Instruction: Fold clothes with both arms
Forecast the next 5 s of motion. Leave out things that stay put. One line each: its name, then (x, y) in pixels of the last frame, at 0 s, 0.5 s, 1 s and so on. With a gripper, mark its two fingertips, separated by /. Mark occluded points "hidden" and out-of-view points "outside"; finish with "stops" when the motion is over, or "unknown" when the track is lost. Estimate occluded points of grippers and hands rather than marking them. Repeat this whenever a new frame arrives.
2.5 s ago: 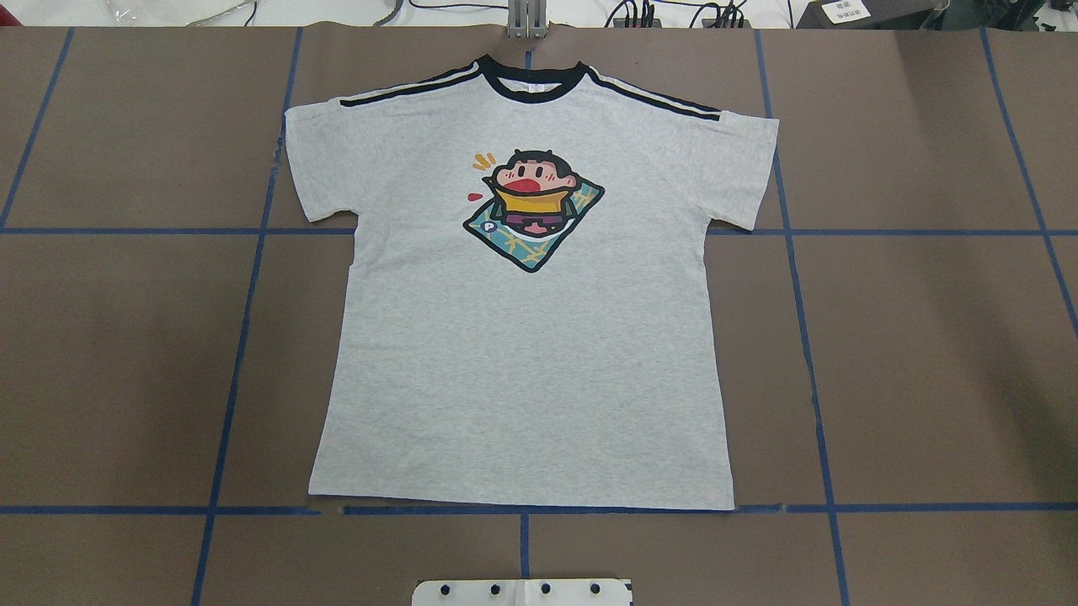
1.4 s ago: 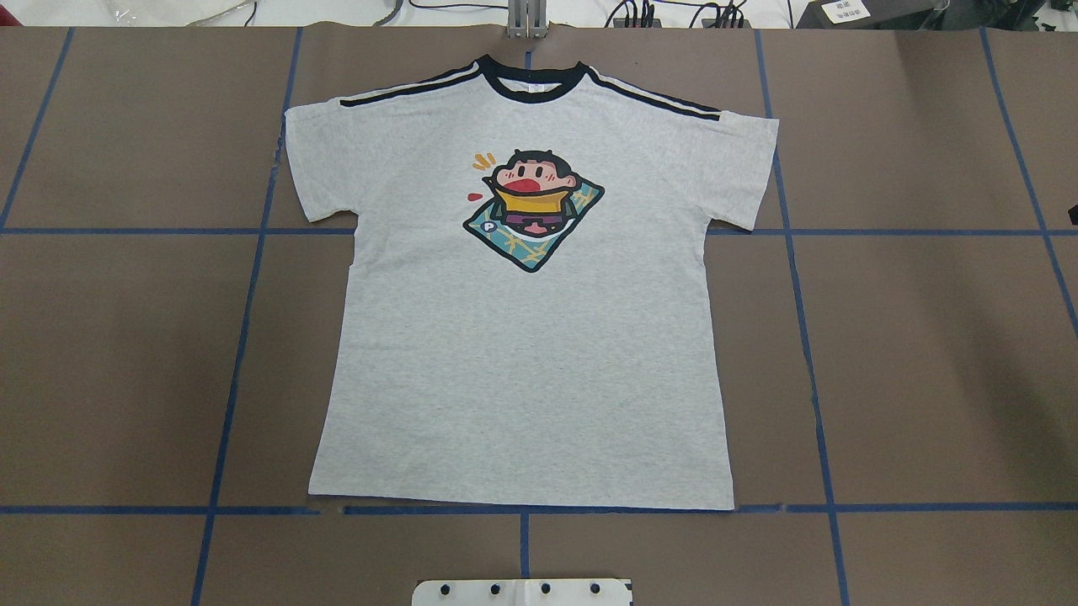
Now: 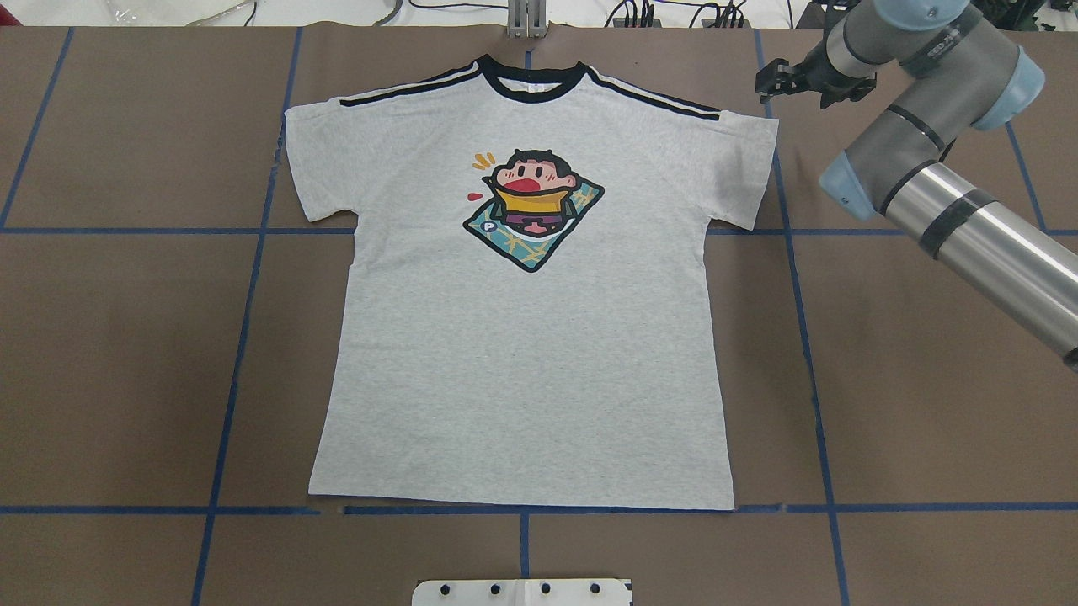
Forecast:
robot's right gripper: (756, 98)/(810, 103) (758, 116)/(799, 119) (760, 126)/(797, 128) (764, 128)/(788, 129) (770, 124)/(770, 124) (737, 110)/(737, 110) (661, 126)/(661, 126) (656, 108)/(656, 108) (658, 93)/(658, 93) (635, 90)/(663, 93) (643, 53)/(701, 66)

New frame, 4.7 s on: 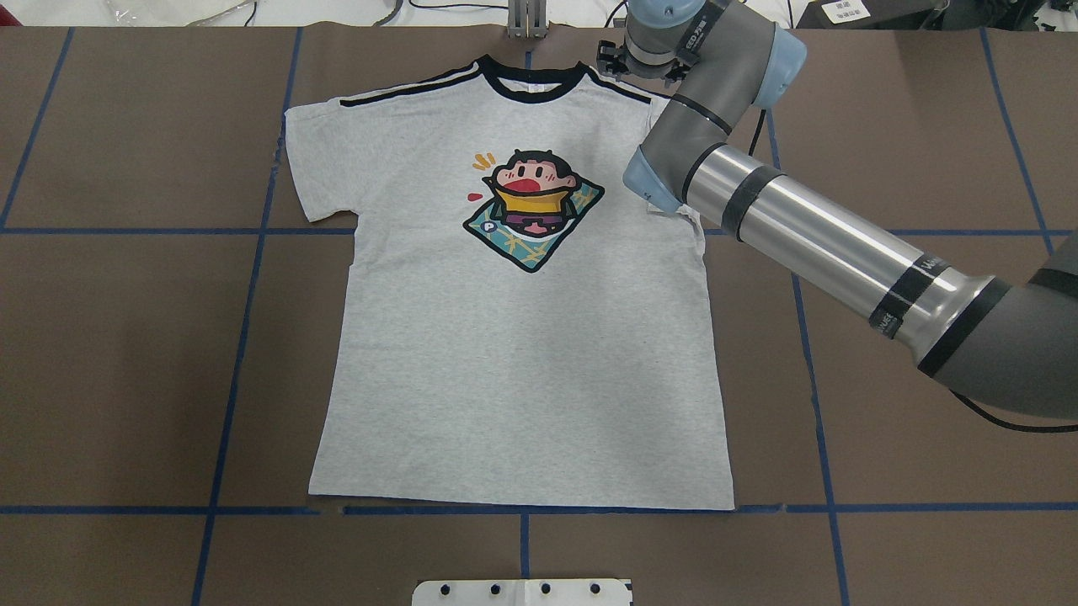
robot's left gripper: outside (6, 127)/(62, 137) (164, 139)/(214, 138) (231, 123)/(278, 119) (270, 120)/(311, 117) (284, 121)/(305, 120) (292, 118)/(302, 118) (325, 99)/(326, 99) (406, 107)/(407, 107) (429, 103)/(430, 103) (443, 104)/(445, 103)
robot's right gripper: (625, 78)/(665, 83) (682, 51)/(741, 67) (816, 81)/(873, 108) (883, 125)/(942, 148) (899, 130)/(958, 151) (904, 136)/(962, 157) stops

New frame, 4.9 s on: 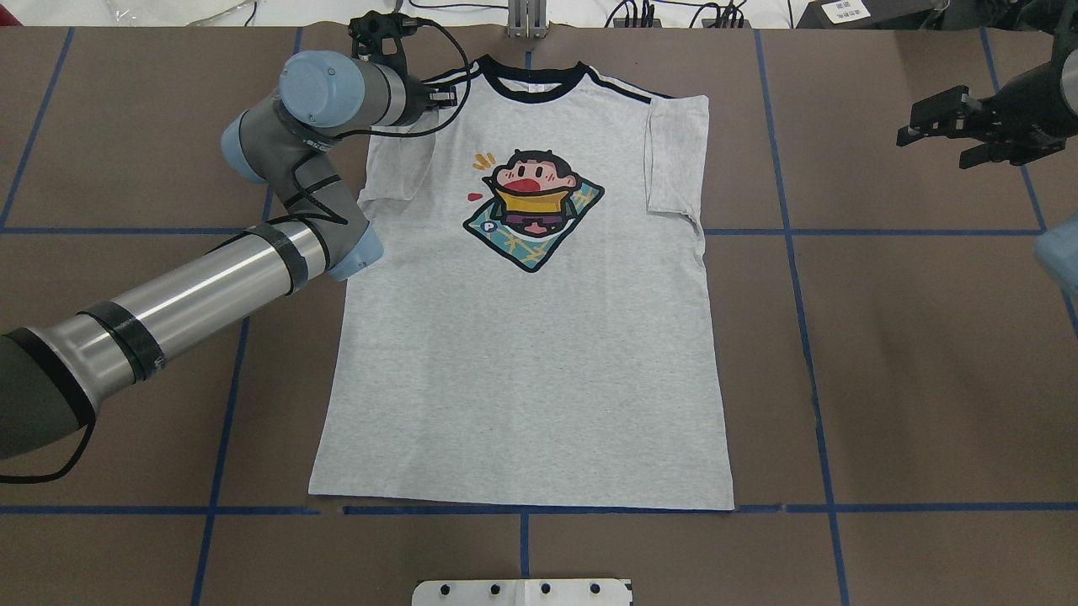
robot's left gripper: (442, 103)/(444, 103) (455, 101)/(487, 97) (441, 141)/(480, 135) (348, 233)/(399, 224) (328, 305)/(379, 283) (329, 334)/(380, 310) (329, 335)/(379, 311) (324, 336)/(374, 312) (321, 337)/(371, 312) (315, 339)/(365, 315) (277, 374)/(327, 342)
robot's right gripper: (901, 140)/(960, 160) (867, 134)/(925, 157) (767, 183)/(827, 216) (685, 337)/(747, 374) (679, 457)/(735, 503) (695, 489)/(741, 530) (700, 492)/(741, 529) (705, 490)/(738, 519) (710, 483)/(736, 507) (720, 493)/(722, 495) (722, 490)/(723, 492)

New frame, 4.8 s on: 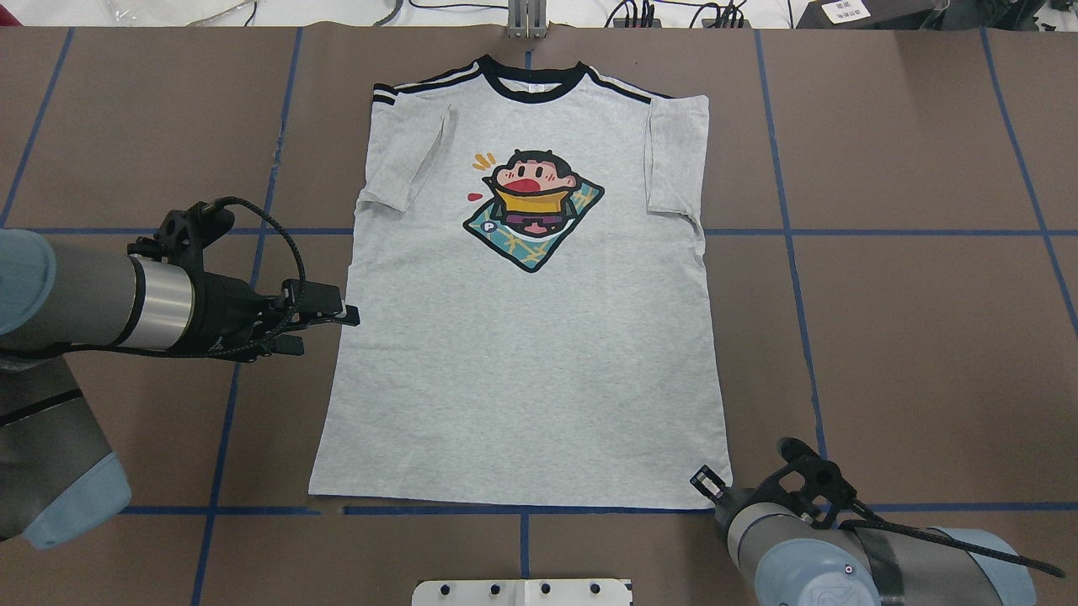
grey printed T-shirt: (529, 298) (530, 299) (532, 299) (532, 300) (532, 300) (532, 300) (532, 300) (532, 300) (532, 301) (528, 336) (525, 347)
robot's left gripper: (290, 356)/(341, 327) (269, 417)/(327, 382) (283, 481)/(340, 448) (296, 493)/(347, 466) (304, 498)/(346, 476) (309, 510)/(346, 491) (312, 510)/(343, 494) (318, 506)/(337, 497) (330, 500)/(330, 500) (328, 565)/(329, 564) (323, 577)/(324, 576)
robot's right gripper: (721, 491)/(723, 493) (730, 489)/(732, 490) (738, 488)/(740, 490) (738, 489)/(740, 491) (739, 489)/(740, 491) (738, 489)/(740, 491) (739, 489)/(741, 491) (739, 489)/(741, 490) (737, 488)/(739, 490) (737, 503)/(739, 505) (758, 503)/(759, 505)

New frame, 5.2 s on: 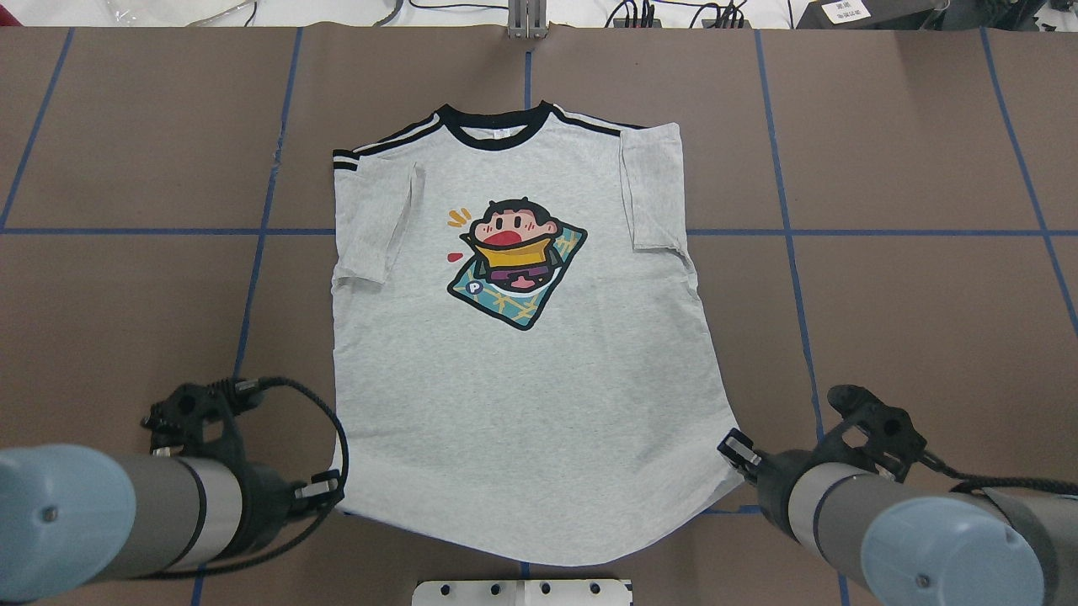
grey printed T-shirt: (524, 343) (521, 293) (519, 262) (518, 233) (516, 222) stops
robot's left gripper: (323, 513)/(324, 513) (344, 356)/(345, 356) (344, 248)/(344, 248) (329, 190)/(330, 190) (334, 159)/(335, 159) (324, 148)/(325, 148) (320, 144)/(326, 143) (309, 127)/(324, 125) (315, 125)/(330, 123) (299, 123)/(326, 118) (293, 115)/(321, 109)
robot's right gripper: (743, 469)/(745, 471) (715, 328)/(717, 329) (710, 203)/(712, 204) (692, 137)/(694, 138) (687, 120)/(688, 121) (690, 123)/(691, 124) (681, 115)/(695, 123) (667, 100)/(695, 118) (689, 153)/(725, 178) (691, 231)/(728, 263) (688, 275)/(723, 307)

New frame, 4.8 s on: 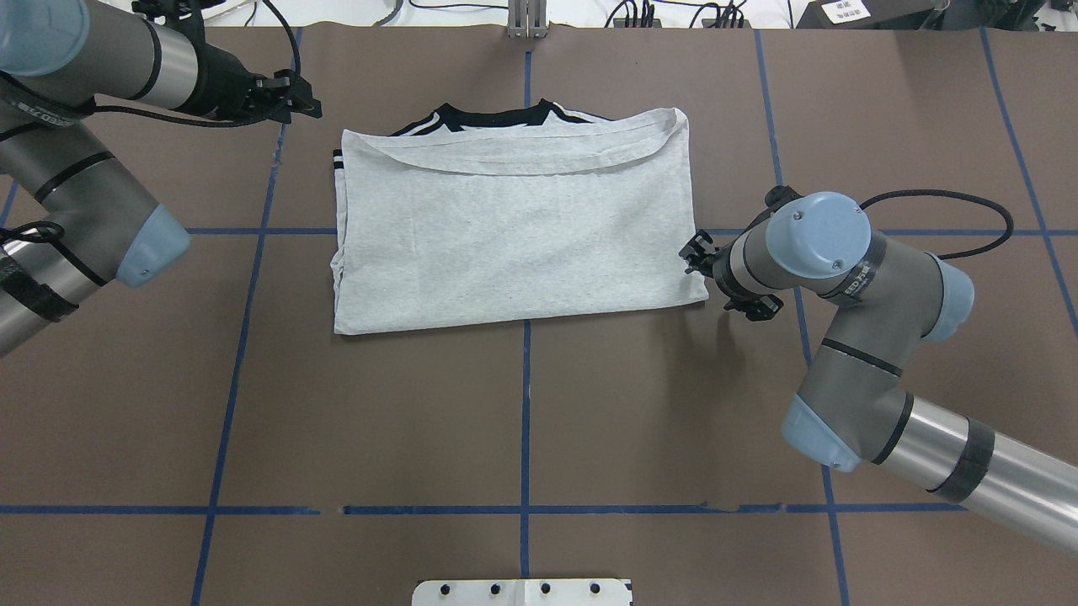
grey printed T-shirt: (515, 219) (515, 219) (515, 219) (525, 233) (561, 293) (595, 383) (611, 428) stops
robot's left gripper: (293, 116)/(322, 111) (290, 113)/(319, 107) (286, 116)/(314, 110) (285, 116)/(313, 110) (273, 143)/(302, 137) (278, 219)/(312, 202) (303, 303)/(336, 279) (358, 362)/(395, 338) (372, 393)/(409, 370) (370, 401)/(404, 380) (368, 400)/(395, 385)
robot's right gripper: (694, 267)/(730, 299) (685, 280)/(717, 310) (692, 291)/(703, 301) (694, 296)/(695, 297) (715, 423)/(716, 424) outside (706, 586)/outside (726, 333)/(780, 384) (739, 272)/(789, 319) stops

